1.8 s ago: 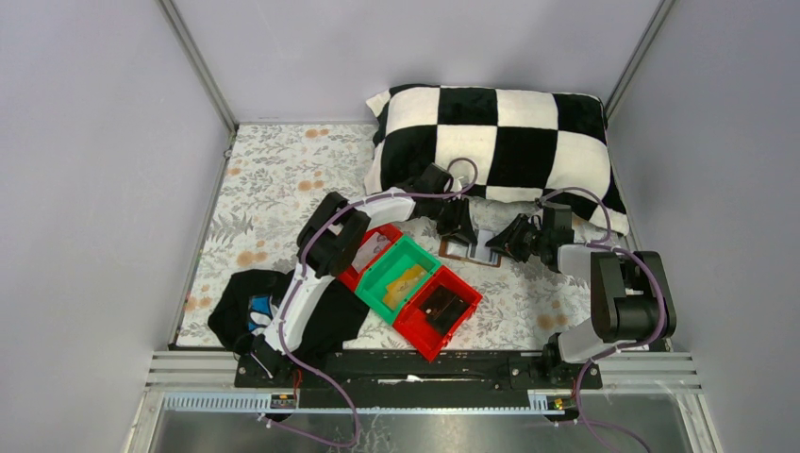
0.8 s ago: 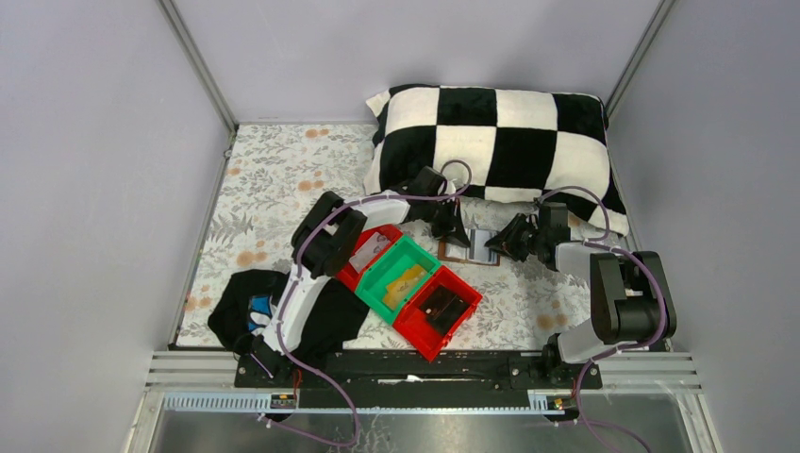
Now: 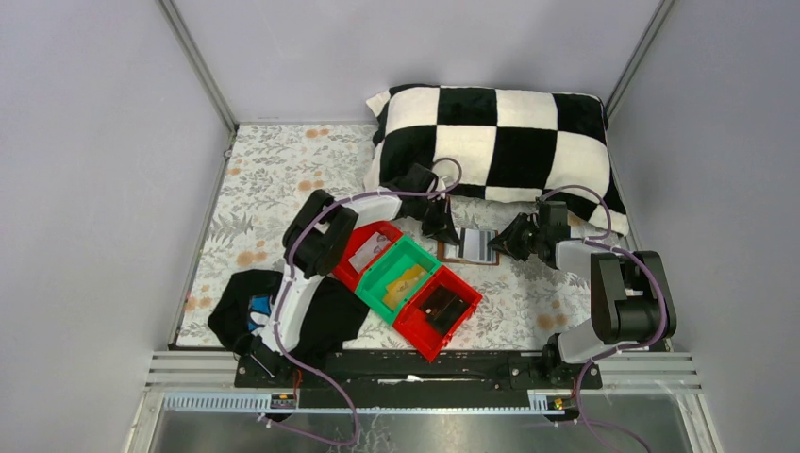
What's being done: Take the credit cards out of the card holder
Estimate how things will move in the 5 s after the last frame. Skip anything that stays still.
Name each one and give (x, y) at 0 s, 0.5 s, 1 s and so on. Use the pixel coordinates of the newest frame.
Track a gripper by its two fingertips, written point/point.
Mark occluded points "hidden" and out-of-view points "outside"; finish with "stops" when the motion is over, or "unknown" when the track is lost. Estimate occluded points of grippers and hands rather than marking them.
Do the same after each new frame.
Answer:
silver card with dark stripe: (471, 244) (466, 239) (461, 234) (453, 213) (399, 191) hidden (358, 258) stops
robot's left gripper: (459, 243)/(459, 243) (456, 239)/(456, 239) (454, 232)/(454, 232) (449, 213)/(449, 213) (395, 196)/(395, 196) (355, 227)/(355, 227) (363, 248)/(363, 248) (366, 241)/(378, 248) (434, 213)/(450, 217) (457, 233)/(469, 235) (444, 239)/(456, 239)

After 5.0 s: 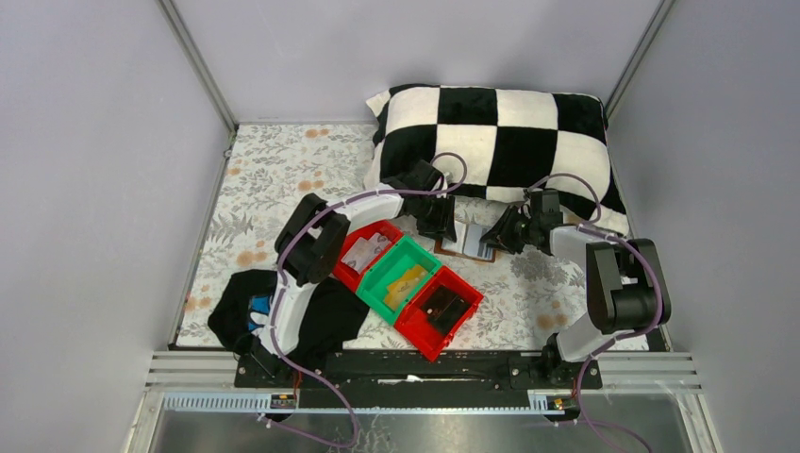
brown card holder: (466, 241) (466, 240) (468, 241) (465, 241) (464, 241) (463, 241) (462, 241) (456, 237) (442, 230) stops
black card: hidden hidden hidden hidden hidden hidden hidden (470, 240) (456, 234) stops
robot's left gripper: (444, 240)/(456, 240) (445, 235)/(457, 236) (458, 230)/(471, 231) (448, 239)/(465, 240) (449, 238)/(465, 239) (449, 239)/(465, 239) (448, 239)/(464, 239) (444, 232)/(462, 233) (440, 207)/(458, 206) (432, 199)/(451, 197) (431, 208)/(450, 206)
robot's right gripper: (480, 238)/(487, 243) (483, 241)/(490, 246) (483, 238)/(490, 243) (481, 240)/(488, 245) (479, 238)/(486, 243) (477, 237)/(483, 243) (475, 234)/(480, 239) (465, 227)/(471, 232) (446, 216)/(451, 220) (426, 207)/(431, 212) (437, 217)/(443, 221)

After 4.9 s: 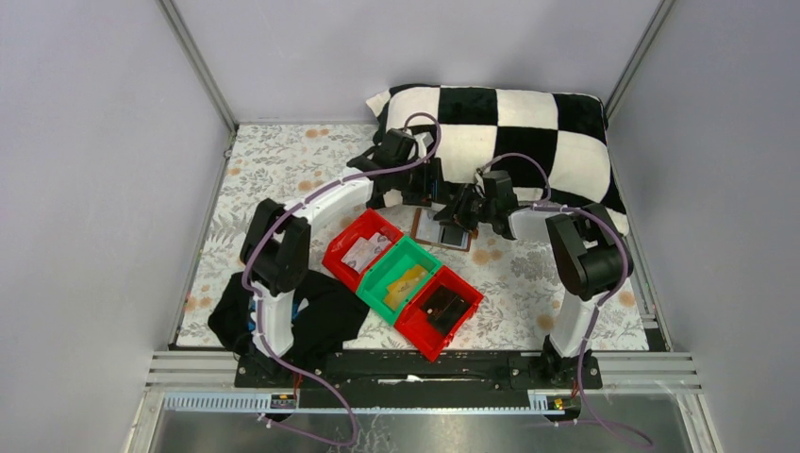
brown card holder: (442, 229) (442, 230) (461, 229) (476, 231) (476, 233) (478, 236) (480, 241) stops
black card: (454, 233) (455, 233) (473, 233) (486, 238) (486, 239) (488, 240) (491, 243) (490, 245) stops
robot's left gripper: (432, 204)/(450, 202) (426, 227)/(445, 224) (429, 229)/(447, 227) (446, 221)/(462, 220) (452, 219)/(466, 219) (455, 231)/(456, 231) (457, 244)/(457, 244) stops
robot's right gripper: (434, 215)/(440, 219) (460, 222)/(468, 226) (483, 227)/(491, 231) (491, 231)/(499, 235) (474, 222)/(481, 227) (471, 224)/(477, 229) (474, 233)/(479, 237) (475, 236)/(477, 238) (474, 238)/(474, 238) (479, 240)/(479, 240) (487, 240)/(487, 240)

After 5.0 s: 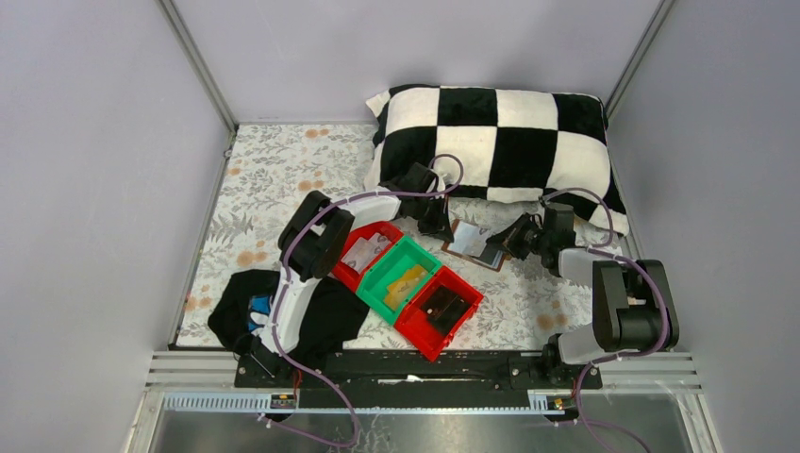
white patterned card: hidden hidden hidden (482, 250) (482, 250) (482, 250) (482, 250) (479, 249) (478, 248) (477, 245) (468, 227)
robot's left gripper: (453, 240)/(453, 240) (446, 234)/(457, 234) (455, 231)/(468, 231) (462, 230)/(473, 229) (465, 245)/(475, 243) (464, 245)/(475, 243) (463, 248)/(473, 246) (464, 248)/(472, 247) (467, 250)/(472, 249) (473, 246)/(473, 246) (471, 229)/(471, 229)
robot's right gripper: (488, 240)/(488, 240) (491, 240)/(491, 240) (492, 237)/(492, 237) (490, 240)/(490, 240) (490, 242)/(490, 243) (490, 247)/(494, 251) (489, 248)/(493, 251) (485, 245)/(489, 249) (484, 245)/(487, 248) (484, 244)/(487, 248) (491, 226)/(505, 238)

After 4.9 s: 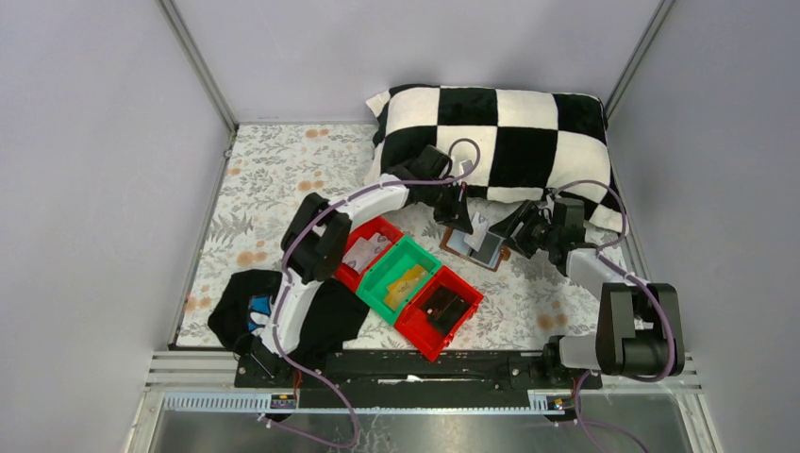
white patterned card: (476, 231) (411, 194) (362, 231) (359, 249) stops
robot's left gripper: (473, 231)/(473, 231) (406, 200)/(406, 200) (358, 233)/(358, 233) (364, 246)/(364, 246) (359, 221)/(372, 226) (430, 199)/(444, 202) (467, 236)/(480, 236) (471, 243)/(482, 242) (469, 246)/(479, 245) stops

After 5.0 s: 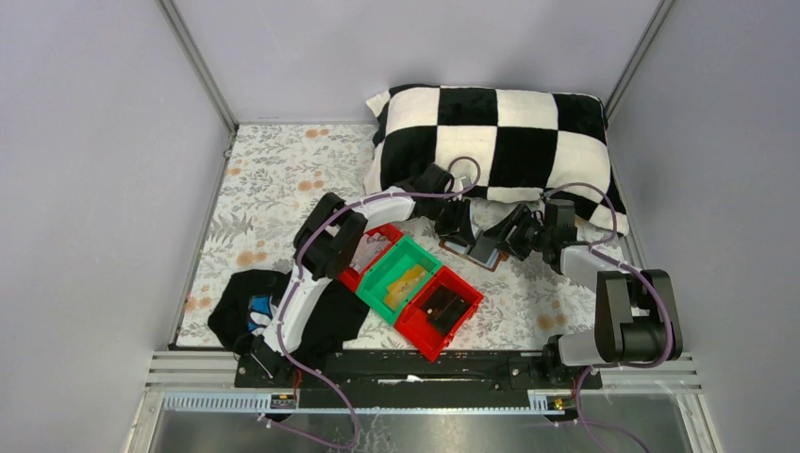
black card: (482, 250) (482, 250) (479, 248) (476, 245) (472, 243) (466, 239) (462, 237) (458, 235) (459, 231) (460, 228) (462, 222)
robot's left gripper: (468, 244)/(475, 244) (468, 244)/(475, 244) (468, 244)/(474, 243) (468, 245)/(468, 245) (466, 244)/(466, 244) (456, 239)/(456, 239) (450, 239)/(450, 239) (450, 235)/(450, 235) (452, 230)/(452, 230) (450, 223)/(450, 223) (453, 220)/(453, 220)
robot's right gripper: (484, 232)/(496, 243) (482, 235)/(494, 247) (479, 233)/(490, 244) (478, 232)/(488, 243) (478, 233)/(488, 244) (478, 234)/(488, 244) (478, 235)/(489, 246) (469, 226)/(479, 236) (462, 227)/(472, 239) (458, 224)/(466, 237) (459, 219)/(460, 221)

